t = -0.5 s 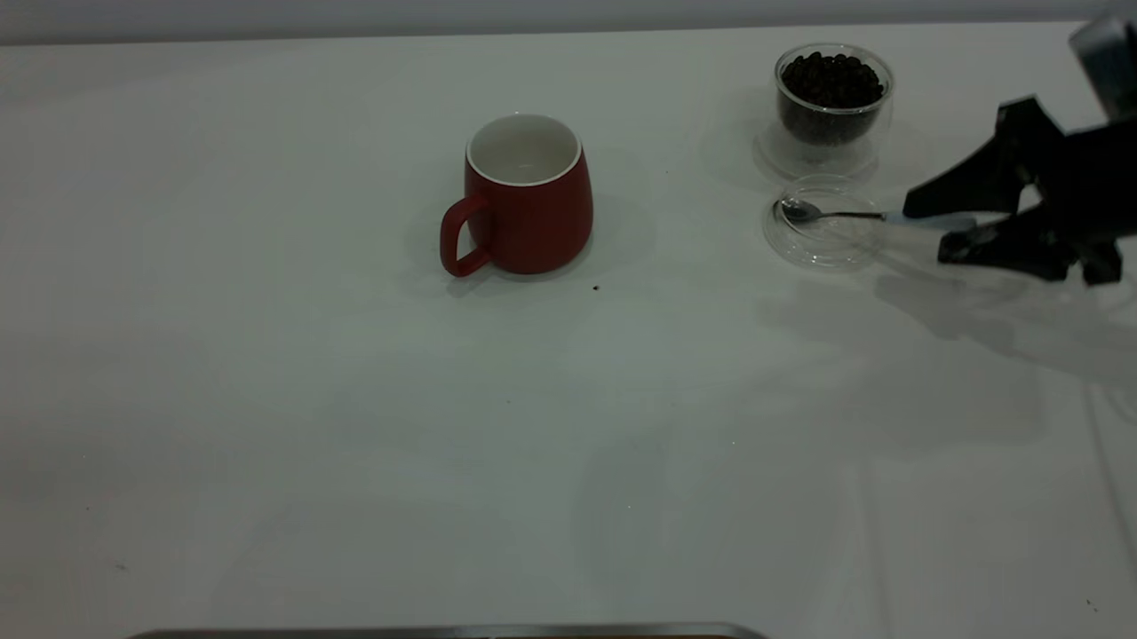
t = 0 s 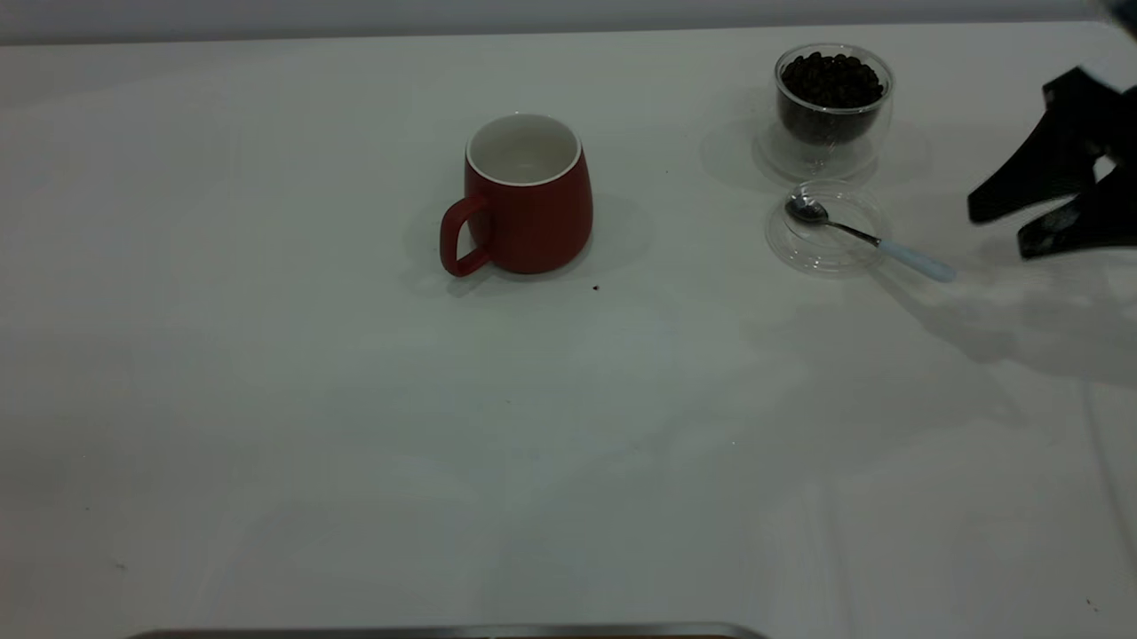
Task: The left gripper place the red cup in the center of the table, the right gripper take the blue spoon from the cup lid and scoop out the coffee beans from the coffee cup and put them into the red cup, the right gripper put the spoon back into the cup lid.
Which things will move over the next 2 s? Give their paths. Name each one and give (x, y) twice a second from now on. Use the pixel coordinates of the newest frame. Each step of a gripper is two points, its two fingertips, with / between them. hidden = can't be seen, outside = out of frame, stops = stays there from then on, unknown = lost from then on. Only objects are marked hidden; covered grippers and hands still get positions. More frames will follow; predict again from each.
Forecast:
robot's right gripper: (970, 211)/(1017, 249) outside outside outside outside

